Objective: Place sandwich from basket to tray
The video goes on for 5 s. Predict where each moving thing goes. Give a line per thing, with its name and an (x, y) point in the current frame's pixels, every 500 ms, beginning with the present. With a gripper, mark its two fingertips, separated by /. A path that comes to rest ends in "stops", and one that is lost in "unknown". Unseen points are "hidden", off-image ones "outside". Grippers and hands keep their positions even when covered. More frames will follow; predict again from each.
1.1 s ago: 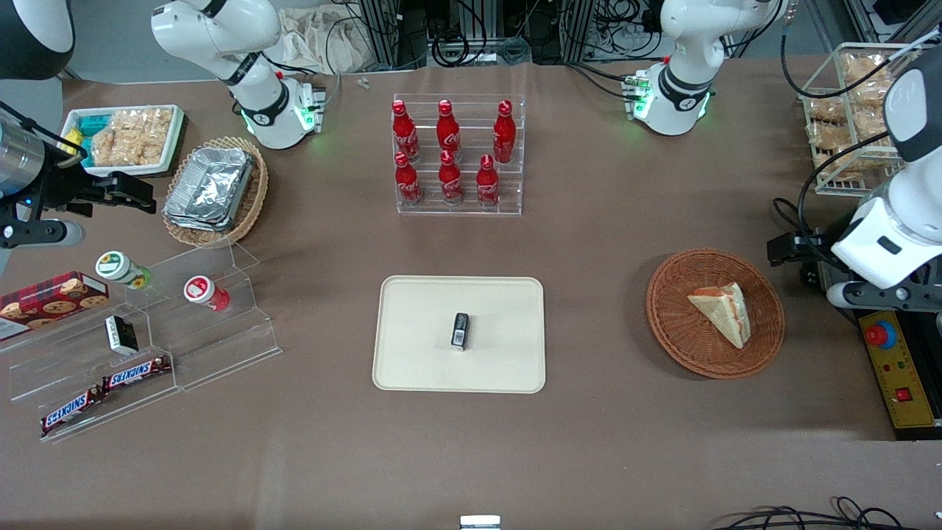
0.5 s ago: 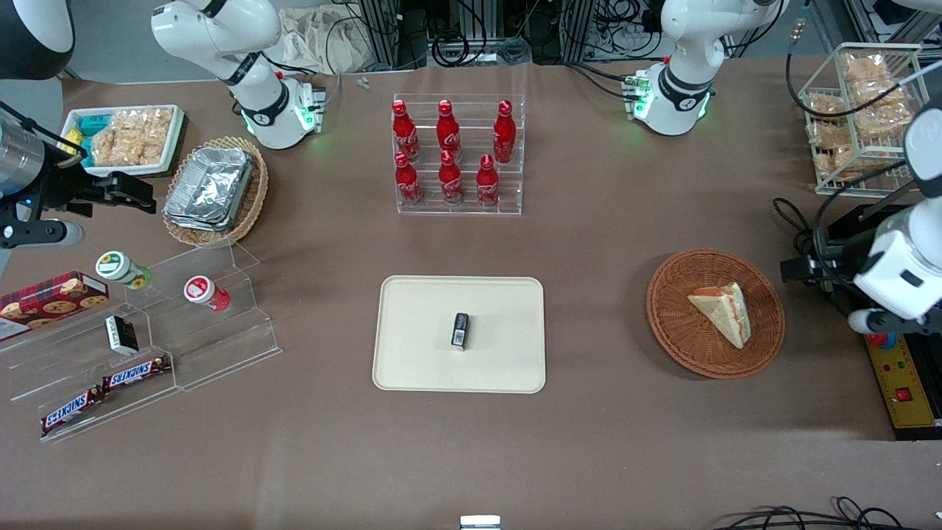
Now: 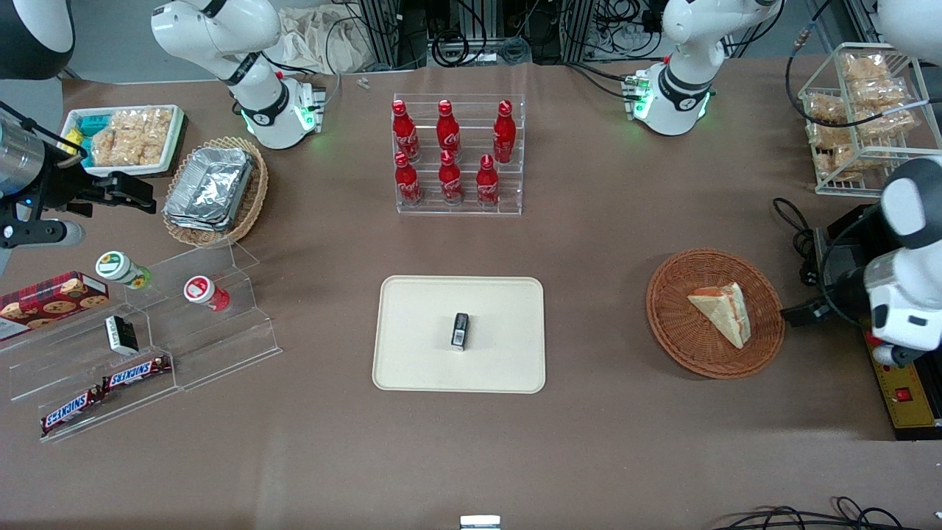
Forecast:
triangular sandwich: (723, 312) (723, 312) (723, 312) (723, 312) (731, 315) (746, 321) (777, 309) (648, 305) (546, 319) hidden hidden
gripper: (788, 324)/(825, 301) (742, 340)/(768, 310) (730, 337)/(756, 307) (723, 333)/(748, 305) (731, 324)/(739, 315) (759, 330)/(764, 323) (785, 313)/(791, 307) (650, 306)/(658, 304) (547, 324)/(554, 323) (525, 338)/(532, 337) (514, 347)/(535, 346)

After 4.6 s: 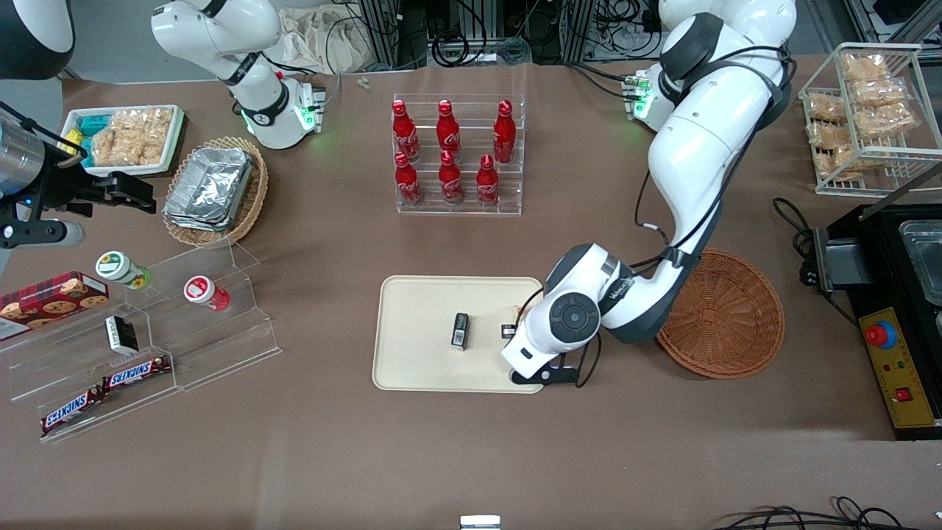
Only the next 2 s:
gripper: (524, 339)/(530, 338) (513, 348)/(538, 346) (544, 353)/(588, 344) (644, 317)/(693, 302) (701, 268)/(754, 260)

